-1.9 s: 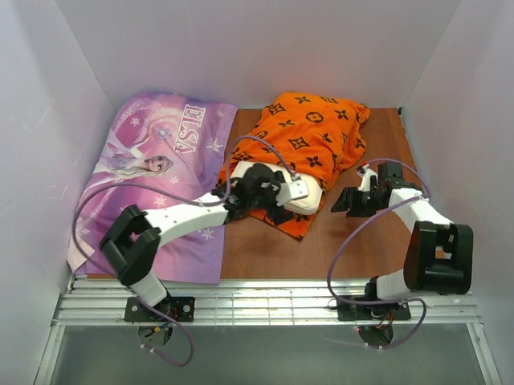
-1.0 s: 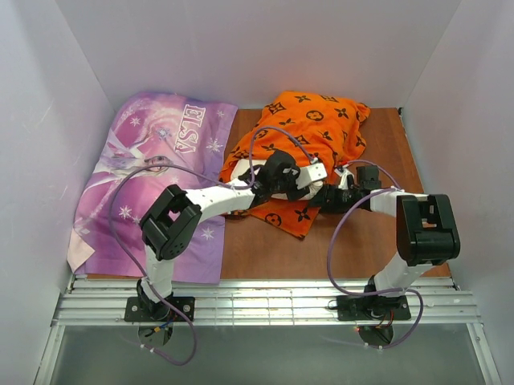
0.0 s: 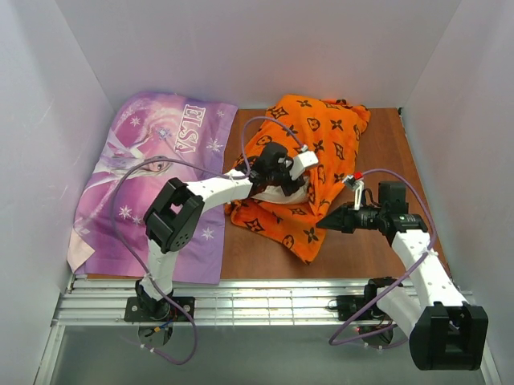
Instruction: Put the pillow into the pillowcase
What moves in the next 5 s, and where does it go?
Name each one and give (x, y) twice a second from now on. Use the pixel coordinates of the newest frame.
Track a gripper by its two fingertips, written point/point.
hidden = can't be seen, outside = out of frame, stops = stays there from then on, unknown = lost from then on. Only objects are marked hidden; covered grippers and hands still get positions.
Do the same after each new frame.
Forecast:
orange patterned pillowcase: (297, 168) (292, 168) (292, 168) (294, 167) (290, 163) (288, 167) (288, 169) (288, 170) (290, 172) (292, 176) (292, 178)
left gripper: (293, 194)/(304, 184) (245, 191)/(256, 182) (228, 213)/(230, 207) (213, 200)/(215, 195) (187, 193)/(190, 187) (216, 213)/(226, 206) (243, 210)/(251, 204) (264, 204)/(269, 199) (268, 209)/(272, 204) (260, 218)/(266, 212) (251, 226)/(258, 219)
right gripper: (316, 224)/(318, 227) (300, 184)/(313, 190) (244, 199)/(253, 206) (257, 188)/(265, 194) (270, 172)/(278, 181) (269, 166)/(276, 172) (269, 162)/(274, 166) (269, 160)/(273, 163) (271, 164)/(276, 167) (275, 173)/(280, 176) (277, 184)/(282, 188)

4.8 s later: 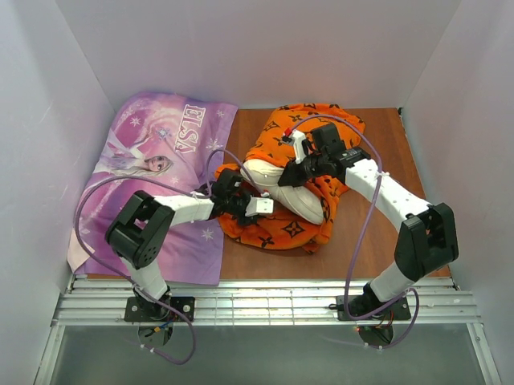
white pillow: (299, 160) (297, 163) (297, 166) (298, 167) (299, 169) (299, 171) (294, 170) (289, 169) (285, 169) (289, 168) (284, 166)
orange patterned pillowcase: (292, 178) (293, 178) (294, 177) (295, 179) (295, 180) (295, 180) (290, 180) (286, 180) (283, 180) (287, 178) (279, 178)
left gripper: (254, 224)/(260, 217) (246, 229)/(254, 223) (242, 232)/(249, 226) (249, 228)/(255, 220) (256, 223)/(261, 213) (260, 219)/(263, 207) (250, 215)/(255, 204) (241, 210)/(246, 200) (236, 217)/(242, 209) (239, 219)/(245, 208) (229, 216)/(236, 204)
right gripper: (278, 183)/(283, 186) (274, 188)/(279, 191) (272, 193)/(277, 196) (274, 197)/(278, 200) (276, 202)/(280, 205) (276, 205)/(280, 208) (268, 202)/(272, 205) (260, 199)/(264, 202) (258, 203)/(262, 206) (266, 201)/(270, 205) (261, 197)/(265, 201)

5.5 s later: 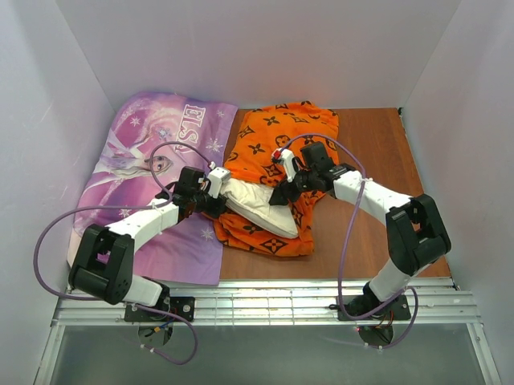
left gripper: (220, 216)/(226, 205) (223, 215)/(229, 206) (226, 214)/(231, 207) (230, 211)/(234, 204) (236, 213)/(239, 202) (221, 202)/(223, 191) (217, 194)/(219, 185) (226, 189)/(228, 185) (231, 187)/(233, 183) (231, 187)/(234, 182) (221, 203)/(230, 196)
right gripper: (269, 201)/(277, 205) (260, 197)/(268, 200) (251, 192)/(259, 195) (247, 187)/(253, 190) (249, 181)/(253, 184) (255, 184)/(259, 187) (252, 186)/(256, 189) (241, 187)/(245, 190) (241, 191)/(246, 193) (271, 214)/(281, 216) (263, 221)/(275, 229)

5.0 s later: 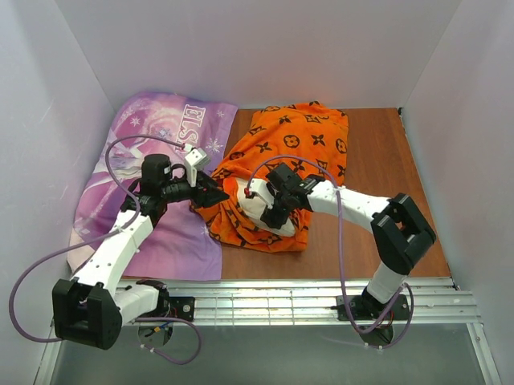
left gripper: (221, 203)/(230, 196) (223, 221)/(231, 215) (224, 240)/(232, 234) (225, 253)/(233, 249) (228, 250)/(235, 245) (231, 248)/(238, 243) (236, 245)/(242, 240) (241, 242)/(247, 237) (239, 235)/(245, 230) (238, 228)/(243, 224) (238, 221)/(241, 217)
right gripper: (263, 221)/(275, 229) (260, 217)/(270, 223) (257, 214)/(264, 218) (255, 211)/(259, 215) (255, 212)/(259, 215) (255, 212)/(259, 215) (250, 206)/(255, 209) (244, 198)/(250, 202) (250, 197)/(255, 201) (253, 198)/(259, 202) (257, 201)/(262, 204)

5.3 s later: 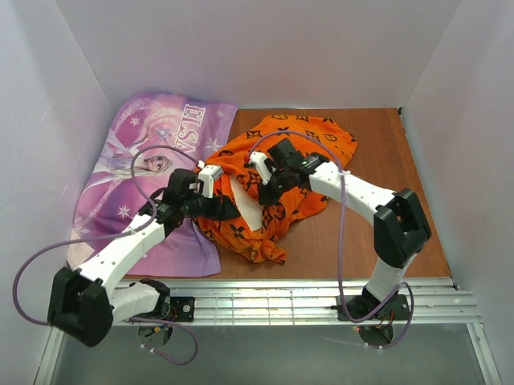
white pillow: (279, 172) (280, 170) (282, 167) (287, 163) (296, 151) (304, 143) (306, 142) (306, 140) (308, 139) (309, 134) (304, 145)
orange patterned pillowcase: (272, 181) (272, 183) (272, 181) (275, 173) (285, 159) (296, 148) (299, 146) (301, 143) (303, 142) (305, 137) (302, 145)
left gripper: (238, 217)/(240, 213) (252, 201)/(253, 197) (247, 183)/(250, 178) (189, 162)/(200, 153) (238, 161)/(241, 155) (230, 168)/(239, 162) (248, 204)/(257, 196) (239, 179)/(245, 172) (238, 168)/(244, 162) (234, 158)/(240, 151) (217, 146)/(222, 138)
right gripper: (259, 202)/(264, 205) (261, 200)/(265, 203) (260, 188)/(264, 191) (248, 195)/(253, 198) (297, 153)/(308, 159) (345, 162)/(351, 171) (343, 171)/(348, 180) (348, 147)/(358, 156) (332, 169)/(341, 176) (332, 175)/(339, 181) (359, 153)/(364, 159)

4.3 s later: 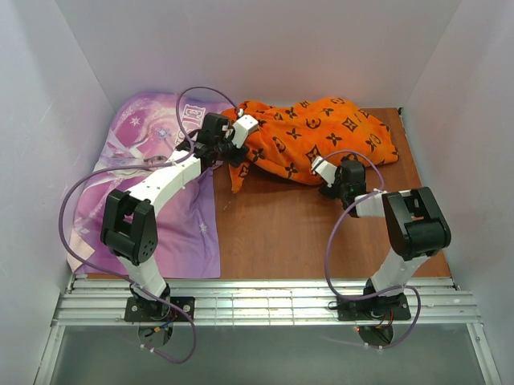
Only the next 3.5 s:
white pillow: (310, 139) (308, 128) (298, 172) (305, 192) (308, 181) (308, 181) (316, 159) (320, 145)
orange patterned pillowcase: (305, 141) (305, 130) (298, 168) (304, 189) (308, 184) (308, 184) (315, 162) (320, 149)
left gripper: (239, 164)/(245, 157) (226, 150)/(232, 143) (202, 140)/(208, 131) (232, 143)/(238, 135) (197, 130)/(206, 120) (238, 201)/(248, 195) (239, 158)/(246, 151) (240, 133)/(245, 124)
right gripper: (320, 189)/(328, 196) (349, 152)/(355, 158) (373, 154)/(377, 160) (365, 136)/(370, 143) (371, 110)/(384, 128) (341, 191)/(345, 201) (351, 152)/(357, 161) (357, 129)/(365, 137)

